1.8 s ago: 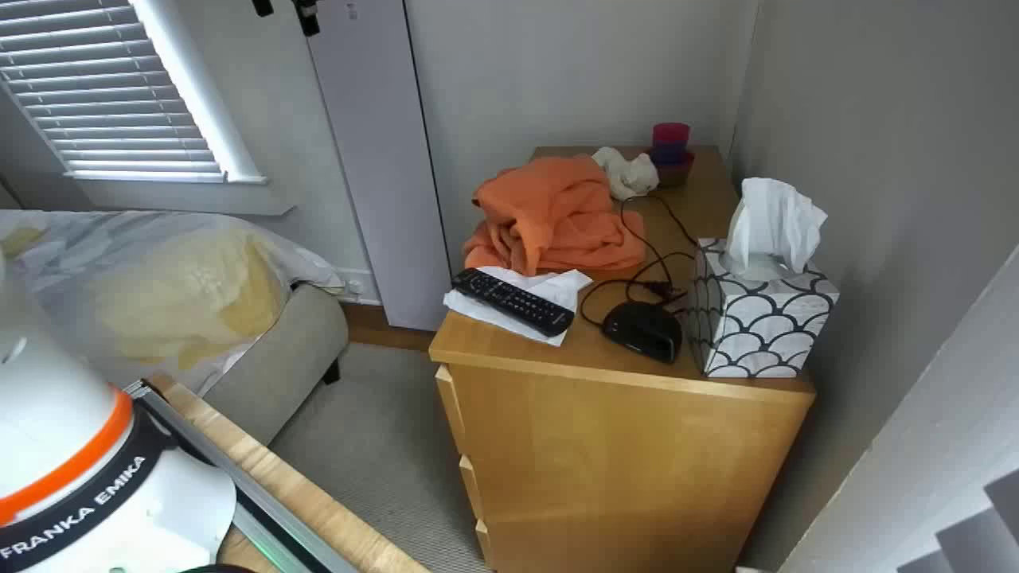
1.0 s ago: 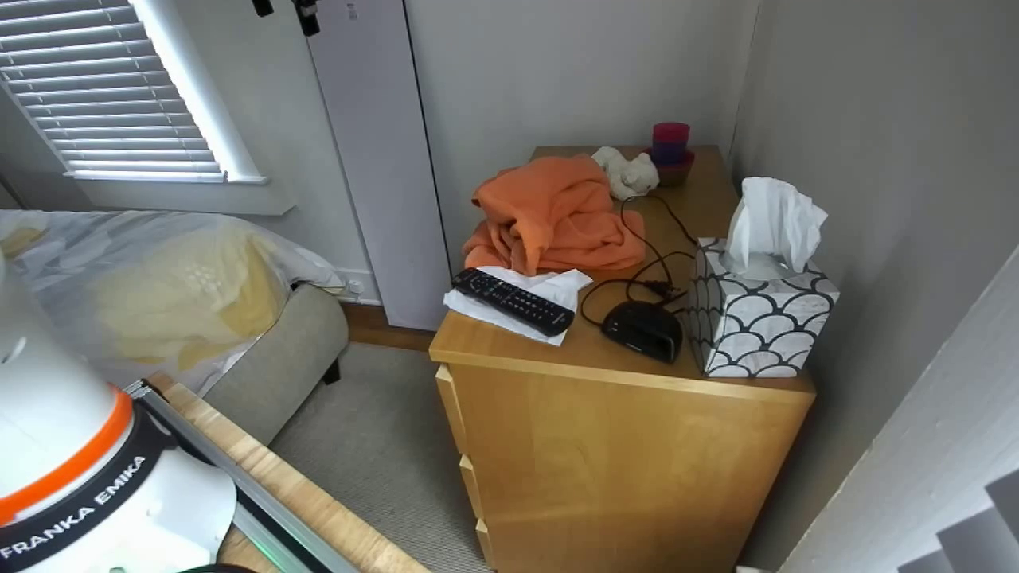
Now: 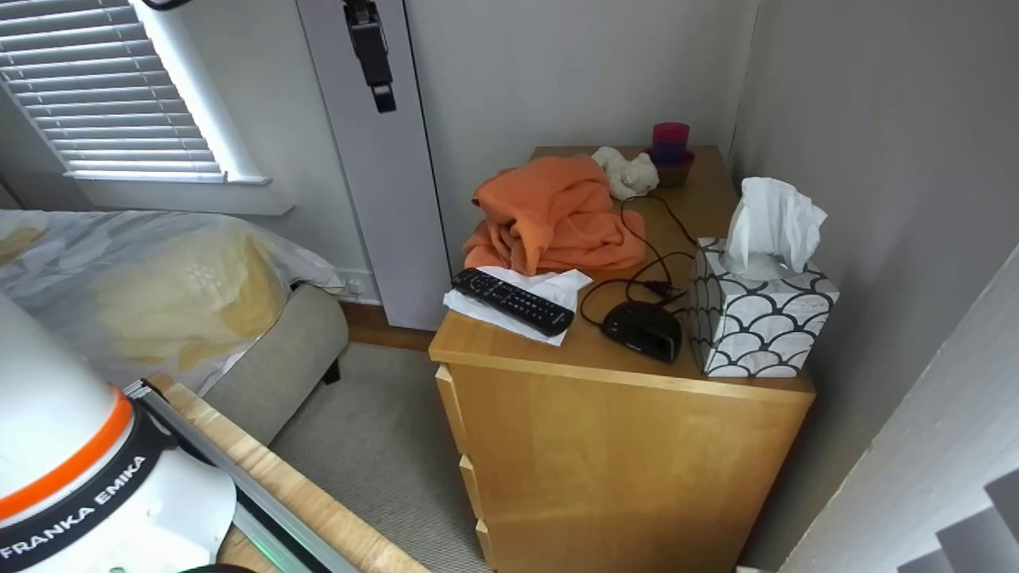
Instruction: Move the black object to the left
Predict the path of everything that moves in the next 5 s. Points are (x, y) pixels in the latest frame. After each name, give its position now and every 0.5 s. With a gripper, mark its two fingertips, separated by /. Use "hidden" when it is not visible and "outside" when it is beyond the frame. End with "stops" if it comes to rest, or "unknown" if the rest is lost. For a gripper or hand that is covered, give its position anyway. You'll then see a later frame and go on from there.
gripper: (390, 113)/(380, 79) (451, 176)/(460, 134) (495, 205)/(521, 168) (503, 213)/(531, 177) (516, 219)/(543, 183) (567, 273)/(591, 236) (610, 310)/(630, 270) (617, 331)/(638, 295) (622, 342)/(644, 306) (621, 353)/(641, 321) (634, 343)/(649, 313)

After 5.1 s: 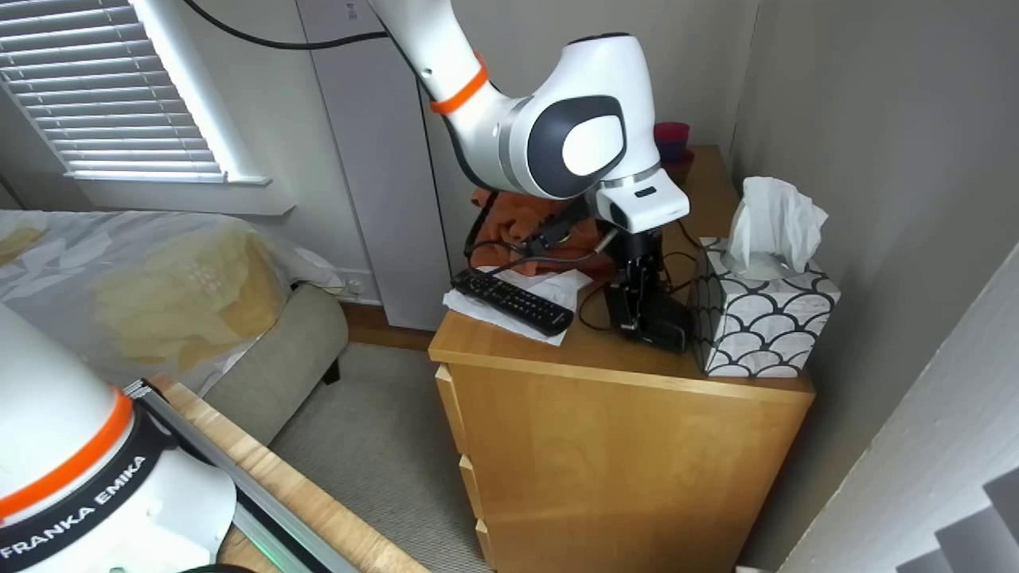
black corded device: (654, 322) (641, 286) (649, 272) (668, 244) (694, 205) (701, 204) (699, 209) (689, 213) stops
gripper: (636, 338)/(651, 308) (628, 304)/(637, 273) (626, 299)/(636, 269) (659, 260)/(660, 231) (688, 220)/(679, 195) (697, 220)/(686, 197) (693, 226)/(684, 204) (683, 229)/(675, 207) (677, 230)/(666, 204) (675, 192)/(660, 168) (647, 167)/(617, 148)

